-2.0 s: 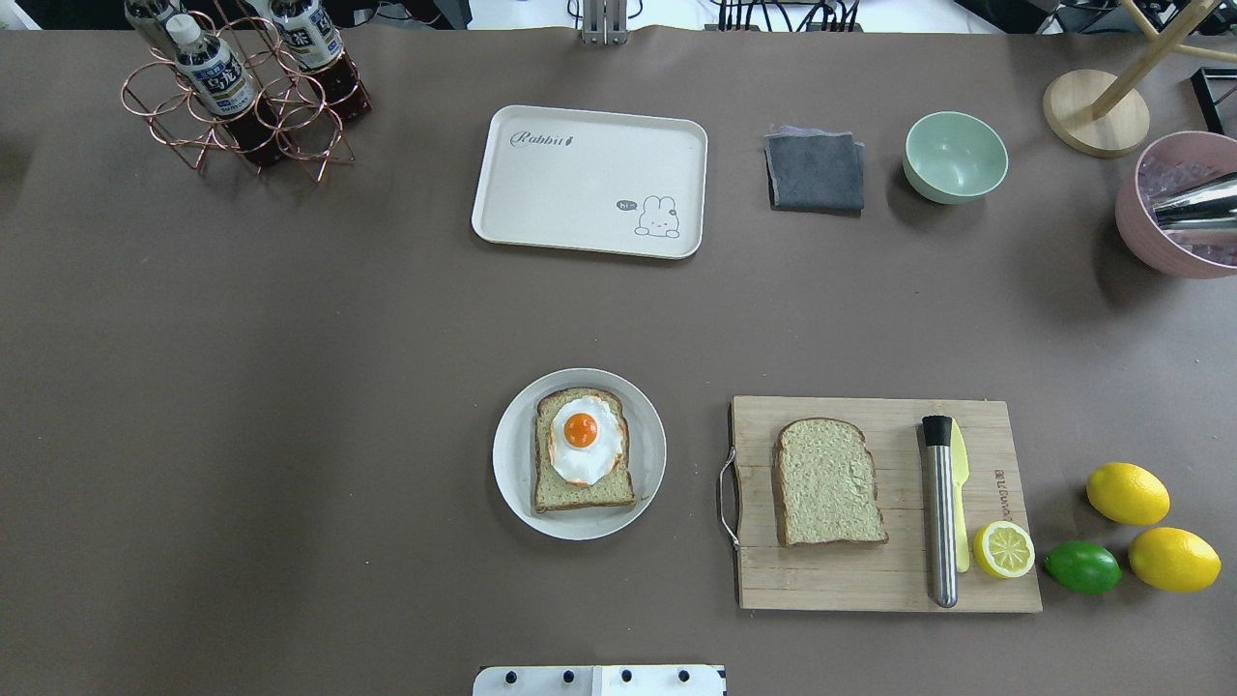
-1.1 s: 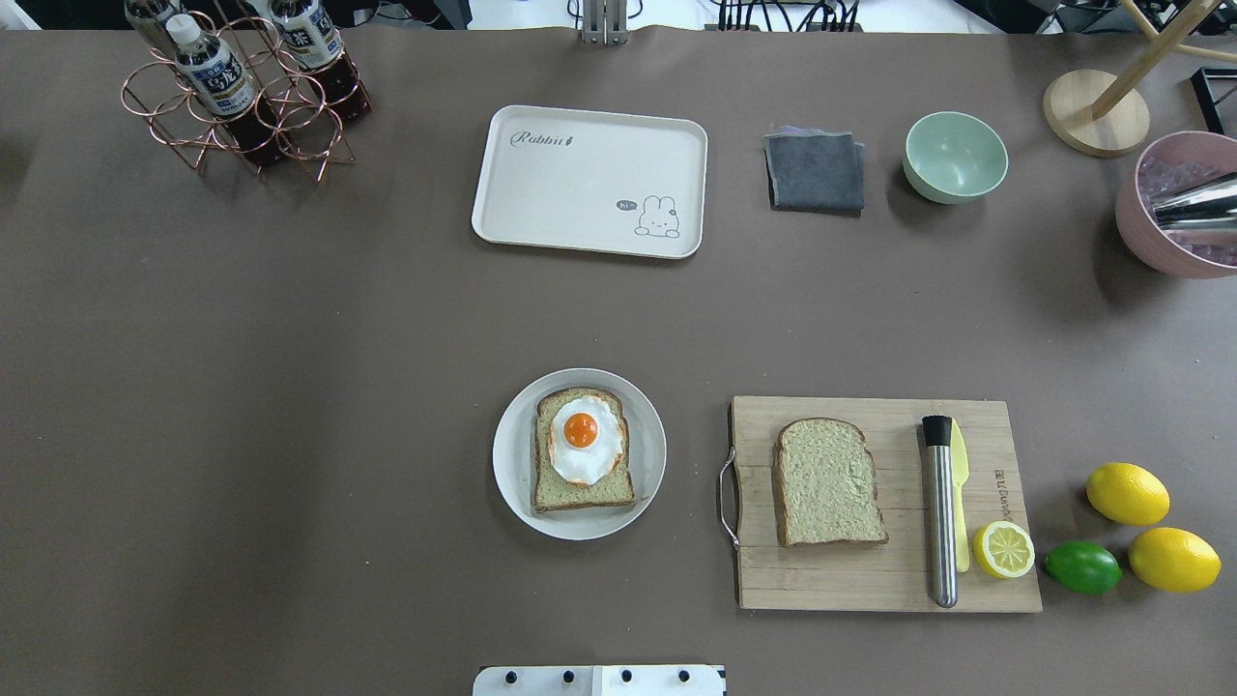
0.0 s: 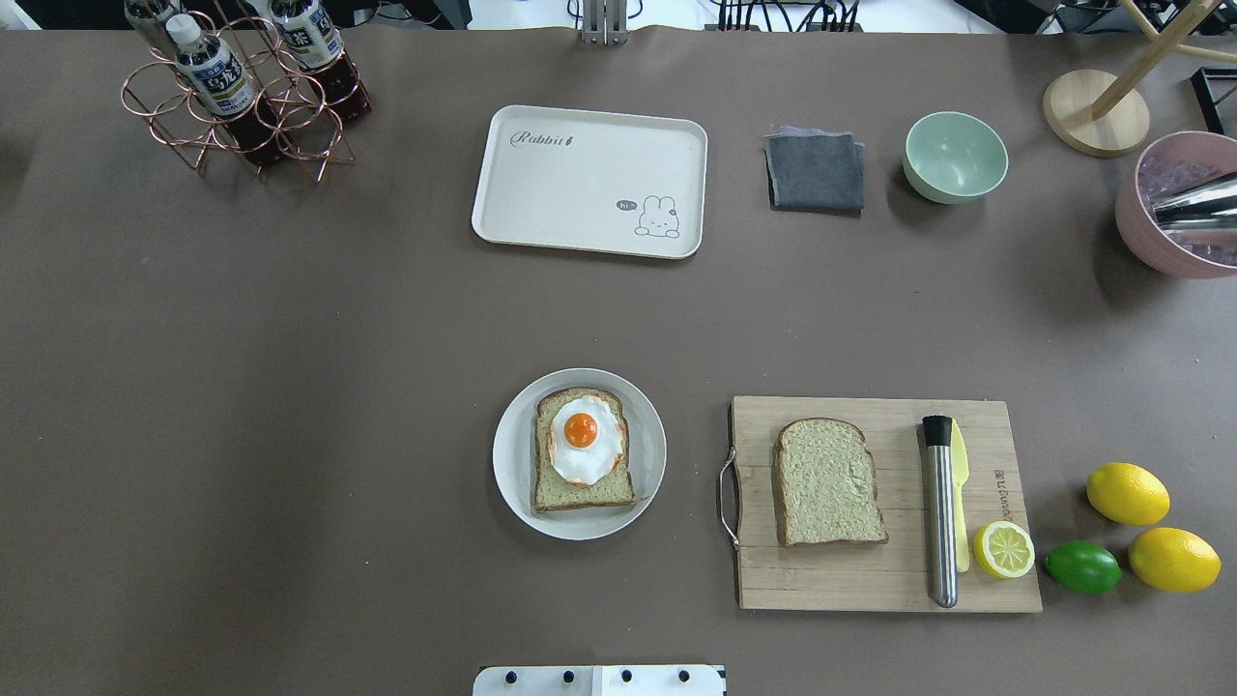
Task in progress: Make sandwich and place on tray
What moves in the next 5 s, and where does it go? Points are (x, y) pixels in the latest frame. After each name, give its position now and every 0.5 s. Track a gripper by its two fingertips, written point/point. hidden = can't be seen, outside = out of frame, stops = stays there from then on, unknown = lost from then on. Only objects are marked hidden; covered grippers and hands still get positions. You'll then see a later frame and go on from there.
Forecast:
robot's right gripper: outside outside (1093, 348)/(1170, 349) (936, 393)/(1009, 399) (871, 450)/(942, 446) (831, 463)/(896, 464) (833, 468)/(890, 471) (845, 470)/(885, 473) (849, 471)/(881, 473) (863, 473)/(865, 473) (859, 445)/(861, 445)

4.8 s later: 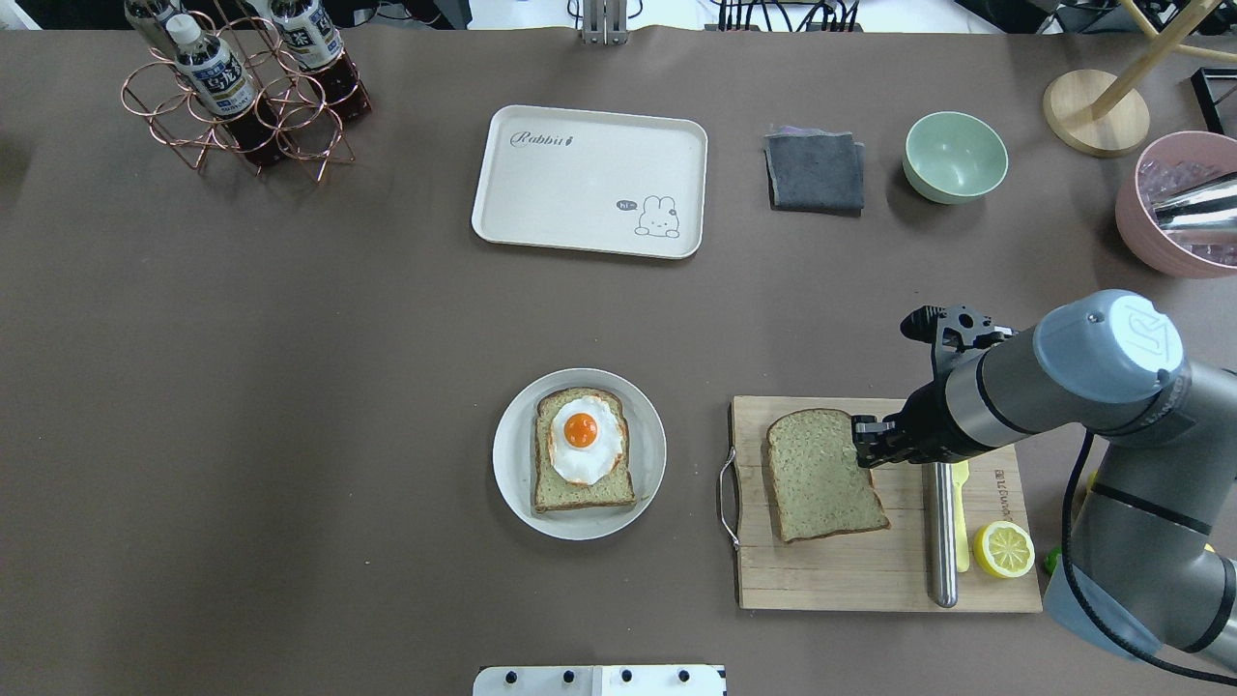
plain bread slice: (823, 476) (791, 445) (724, 439) (629, 451) (582, 448) stops
robot's left gripper: outside outside outside outside outside outside outside outside outside outside (1, 299)/(89, 291)
robot's right gripper: (862, 459)/(863, 459) (842, 423)/(843, 423) (759, 407)/(760, 407) (657, 431)/(659, 431) (611, 423)/(613, 423) (606, 433)/(607, 433) (607, 437)/(609, 437) (595, 433)/(629, 438) (596, 399)/(666, 412) (669, 347)/(737, 362) (760, 310)/(826, 320)

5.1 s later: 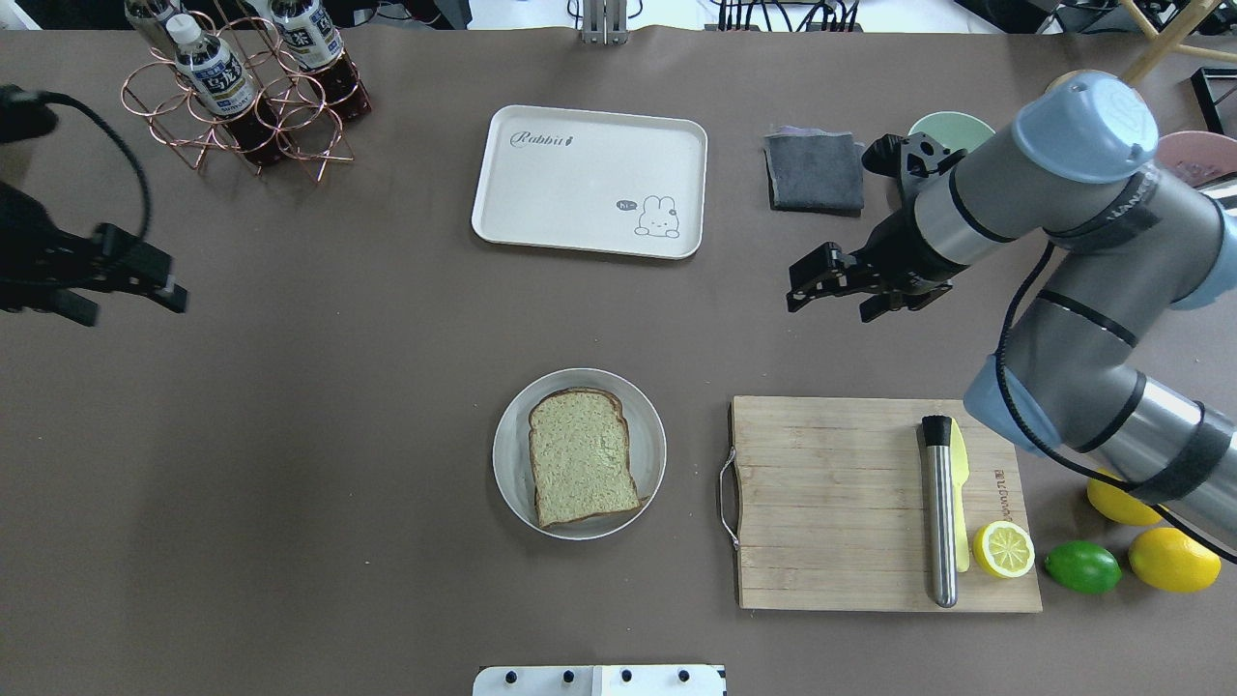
plain bread slice: (582, 458) (582, 458) (582, 458) (582, 458) (582, 458) (584, 462) (593, 448) (590, 380) (583, 292) (588, 204) (590, 161)
round white plate: (580, 454) (580, 454) (580, 454) (580, 454) (580, 454) (584, 458) (590, 444) (587, 377) (581, 288) (586, 201) (588, 159)
bread slice with fried egg: (584, 450) (584, 450) (584, 450) (584, 450) (584, 450) (586, 454) (594, 441) (591, 374) (585, 289) (590, 203) (591, 161)
robot's left gripper: (89, 316)/(175, 305) (345, 395)/(424, 383) (423, 439)/(491, 431) (458, 465)/(506, 460) (472, 468)/(513, 464) (490, 475)/(517, 472) (513, 465)/(516, 464) (503, 404)/(506, 404) (499, 312)/(501, 312) (508, 215)/(510, 214) (517, 170)/(519, 169)
robot's right gripper: (790, 306)/(857, 315) (917, 296)/(987, 297) (1010, 282)/(1082, 276) (1041, 282)/(1112, 276) (1044, 282)/(1116, 276) (1048, 279)/(1119, 274) (1053, 274)/(1124, 271) (1056, 273)/(1127, 269) (1070, 276)/(1141, 273) (1080, 281)/(1151, 279) (1083, 279)/(1155, 277)

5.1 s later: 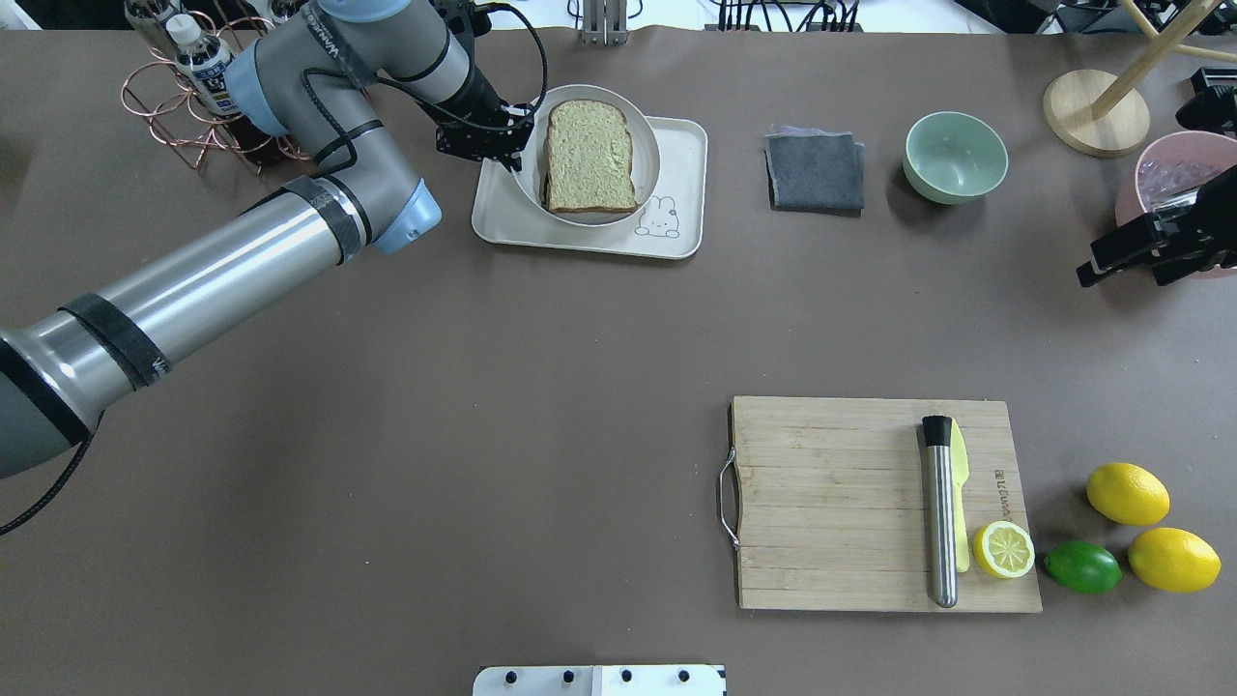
robot's left gripper: (515, 169)/(517, 168) (515, 170)/(517, 170) (503, 170)/(536, 163) (474, 170)/(523, 155) (364, 205)/(419, 189) (203, 245)/(267, 244) outside/(46, 297) outside outside outside outside
robot's right gripper: (1083, 278)/(1155, 276) (1084, 279)/(1155, 277) (1083, 278)/(1155, 276) (1081, 281)/(1152, 280) (1102, 276)/(1173, 274) (1172, 274)/outside (1230, 283)/outside outside outside outside outside

